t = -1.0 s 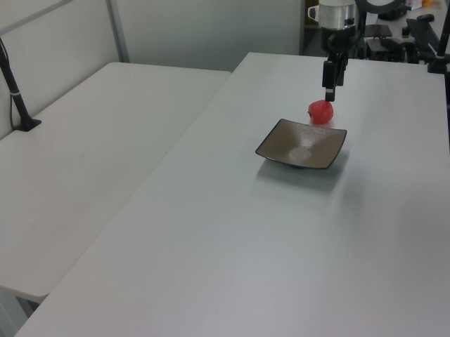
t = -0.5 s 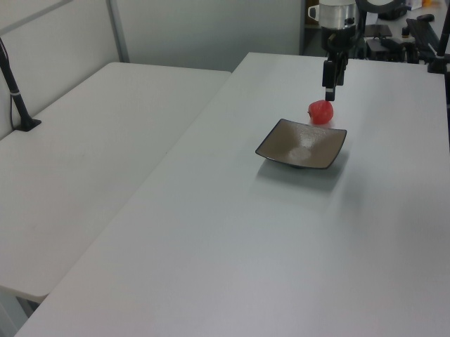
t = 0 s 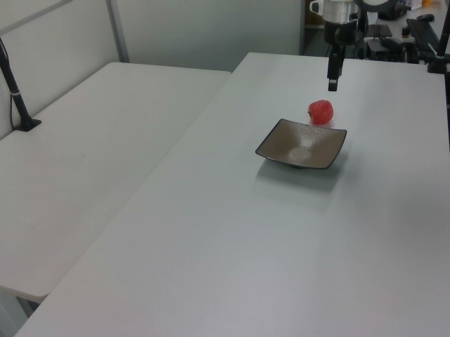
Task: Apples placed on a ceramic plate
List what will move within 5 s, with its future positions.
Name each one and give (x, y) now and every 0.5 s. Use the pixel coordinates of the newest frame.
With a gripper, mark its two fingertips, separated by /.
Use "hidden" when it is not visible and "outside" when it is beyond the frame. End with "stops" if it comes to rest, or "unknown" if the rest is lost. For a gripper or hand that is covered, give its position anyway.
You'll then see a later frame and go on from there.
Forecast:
red apple: (321, 112) (321, 112) (321, 112) (321, 112) (321, 112) (318, 106) (308, 93) (306, 93) (307, 117) (308, 138) (307, 146)
gripper: (329, 82)/(326, 97) (323, 81)/(320, 97) (320, 93)/(325, 110) (311, 100)/(319, 118) (309, 106)/(317, 124) (310, 107)/(316, 121) (297, 90)/(300, 104) (299, 91)/(300, 104) (303, 118)/(302, 131) (304, 121)/(304, 140) (304, 116)/(303, 135)

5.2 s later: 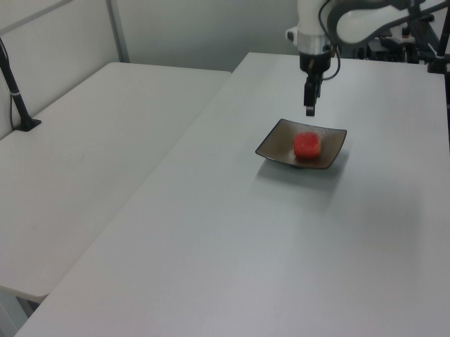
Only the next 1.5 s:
gripper: (308, 104)/(304, 122) (315, 83)/(302, 97) (317, 80)/(303, 93) (323, 85)/(313, 99)

